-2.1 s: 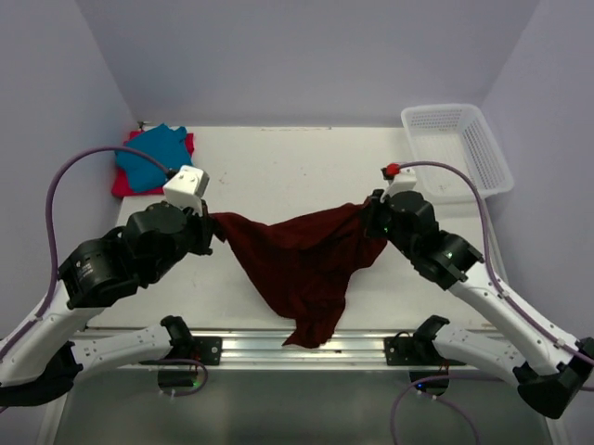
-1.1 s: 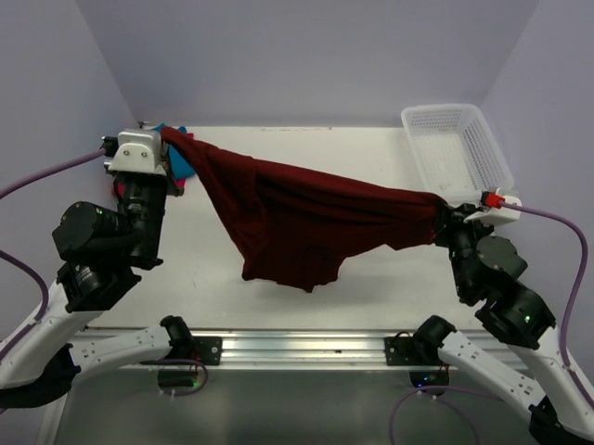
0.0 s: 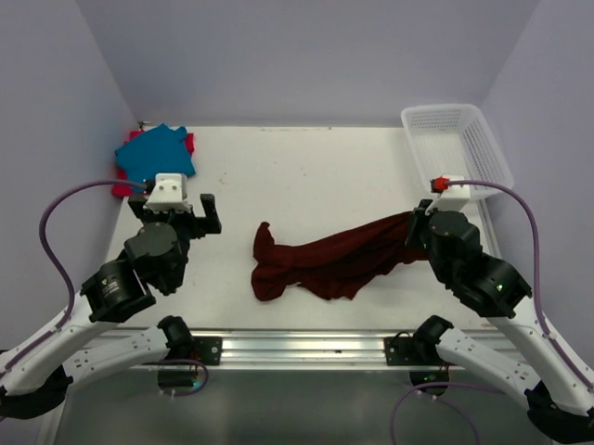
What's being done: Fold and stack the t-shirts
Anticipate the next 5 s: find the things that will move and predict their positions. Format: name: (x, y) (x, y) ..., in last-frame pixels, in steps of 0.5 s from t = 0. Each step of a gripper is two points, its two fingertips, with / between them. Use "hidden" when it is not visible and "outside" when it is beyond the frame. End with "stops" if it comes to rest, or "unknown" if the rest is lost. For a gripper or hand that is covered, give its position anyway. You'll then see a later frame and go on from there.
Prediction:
dark red t-shirt: (336, 259) (343, 261) (343, 261) (344, 261) (340, 261) (331, 265) (323, 269) stops
robot's left gripper: (170, 195)/(214, 195) (255, 225)/(288, 238) (275, 252)/(303, 268) (282, 269)/(290, 274) (259, 216)/(259, 216) (178, 221)/(218, 223) (222, 227)/(255, 242) (259, 240)/(281, 262) (254, 227)/(274, 243) (258, 229)/(275, 242) (253, 247)/(267, 257)

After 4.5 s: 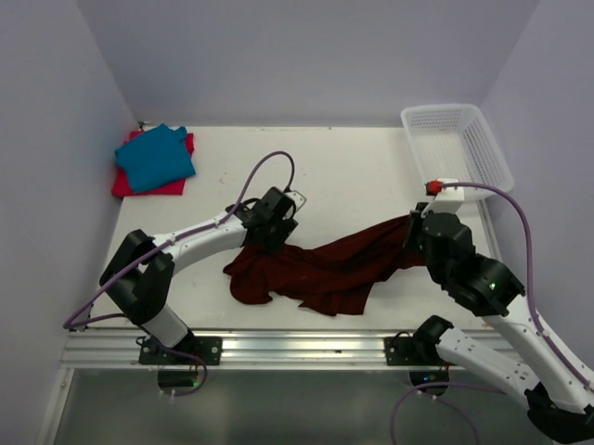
dark red t-shirt: (323, 269) (323, 269) (323, 269) (323, 269) (323, 269) (312, 263) (297, 256) (290, 255) stops
robot's left gripper: (258, 230)/(274, 243) (253, 247)/(267, 258) (258, 247)/(270, 256) (265, 246)/(271, 251) (266, 246)/(266, 246) (245, 188)/(245, 188) (199, 170)/(199, 170) (195, 174)/(195, 174) (196, 180)/(196, 180) (197, 182)/(197, 182) (196, 185)/(196, 185)
robot's right gripper: (409, 218)/(409, 218) (410, 219)/(410, 219) (410, 219)/(410, 219) (410, 221)/(410, 221) (411, 221)/(411, 221) (393, 222)/(431, 223) (395, 225)/(432, 231) (355, 243)/(368, 244) (356, 245)/(372, 247) (362, 245)/(369, 246) (369, 239)/(369, 239)

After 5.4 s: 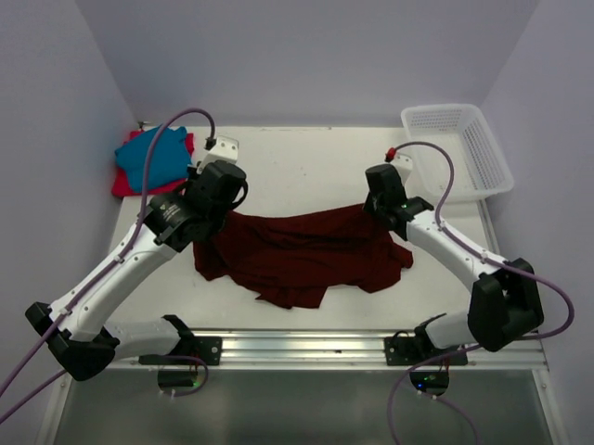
dark red t-shirt: (298, 251) (300, 249) (300, 249) (300, 249) (299, 249) (296, 246) (293, 244) (292, 253) (292, 268) stops
robot's left gripper: (197, 189)/(197, 189) (197, 190)/(197, 190) (199, 190)/(199, 190) (199, 192)/(199, 192) (196, 195)/(196, 195) (166, 183)/(166, 183) (138, 180)/(138, 180) (173, 193)/(173, 193) (194, 220)/(194, 220) (205, 222)/(205, 222) (207, 221)/(207, 221)
robot's right gripper: (373, 202)/(373, 202) (357, 179)/(376, 183) (360, 207)/(368, 208) (362, 216)/(362, 216) (375, 202)/(375, 202) (413, 192)/(413, 192) (452, 194)/(452, 194) (398, 203)/(398, 203) (372, 238)/(372, 238) (366, 257)/(375, 258) (364, 257)/(371, 258)

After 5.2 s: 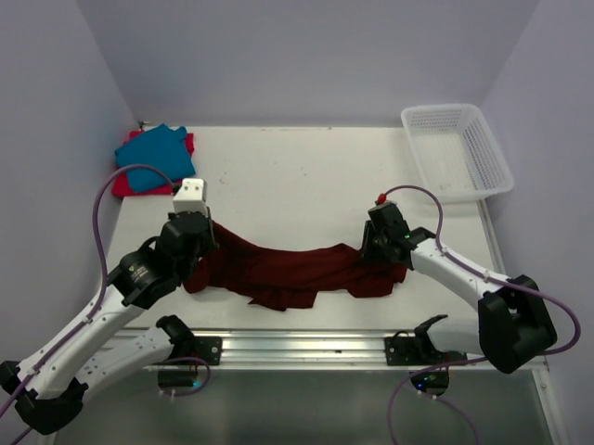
robot's right gripper: (360, 255)/(368, 256) (359, 264)/(364, 265) (361, 263)/(361, 263) (354, 255)/(369, 258) (356, 265)/(370, 268) (360, 266)/(361, 267) (361, 261)/(361, 261) (356, 258)/(368, 260) (357, 259)/(366, 261) (354, 256)/(360, 257) (356, 257)/(356, 257)

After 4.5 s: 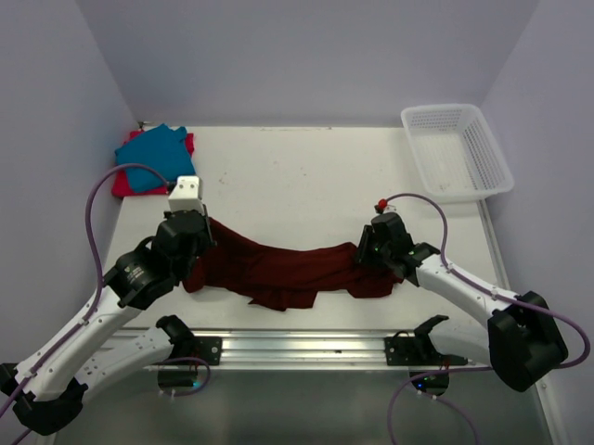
dark red t-shirt: (292, 270) (293, 268) (293, 258) (292, 249) (302, 249) (310, 226) (310, 200) (292, 187) (291, 235) (301, 232) (310, 229)
robot's left gripper: (205, 218)/(205, 218) (205, 218)/(205, 218) (194, 205)/(194, 205) (148, 188)/(148, 188) (195, 162)/(195, 162) (247, 127)/(247, 127) (240, 112)/(240, 112) (135, 137)/(135, 137) (106, 172)/(106, 172) (133, 129)/(133, 129) (217, 146)/(217, 146)
robot's right gripper: (354, 256)/(360, 257) (356, 257)/(356, 257) (384, 210)/(384, 210) (429, 205)/(429, 205) (420, 175)/(420, 175) (389, 137)/(389, 137) (391, 127)/(391, 127) (446, 142)/(446, 142) (471, 183)/(471, 183) (447, 144)/(447, 144) (384, 136)/(384, 136)

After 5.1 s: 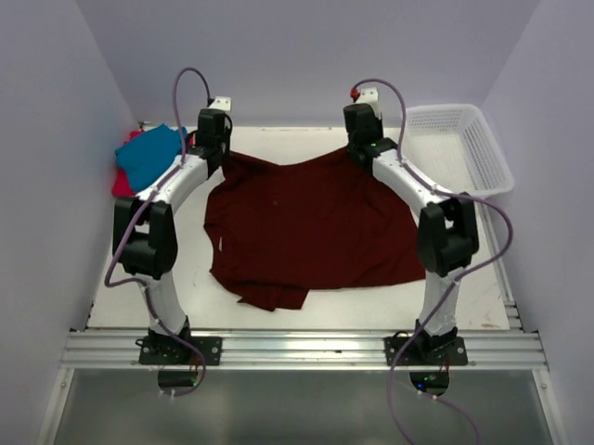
dark red t-shirt: (311, 225) (311, 222) (311, 222) (311, 222) (312, 220) (311, 214) (305, 204) stops
robot's left gripper: (219, 146)/(219, 146) (218, 123)/(219, 123) (200, 123)/(229, 123) (233, 186)/(233, 186) (235, 210)/(235, 210) (241, 183)/(241, 183) (242, 164)/(242, 164) (223, 148)/(228, 148) (234, 241)/(243, 241) (250, 272)/(260, 273) (250, 283)/(256, 284)
robot's right gripper: (378, 137)/(378, 137) (378, 135)/(381, 135) (374, 144)/(400, 143) (376, 166)/(376, 166) (366, 201)/(366, 201) (362, 199)/(362, 199) (362, 188)/(362, 188) (369, 187)/(374, 187) (361, 230)/(377, 231) (366, 238)/(382, 239) (367, 238)/(383, 239)

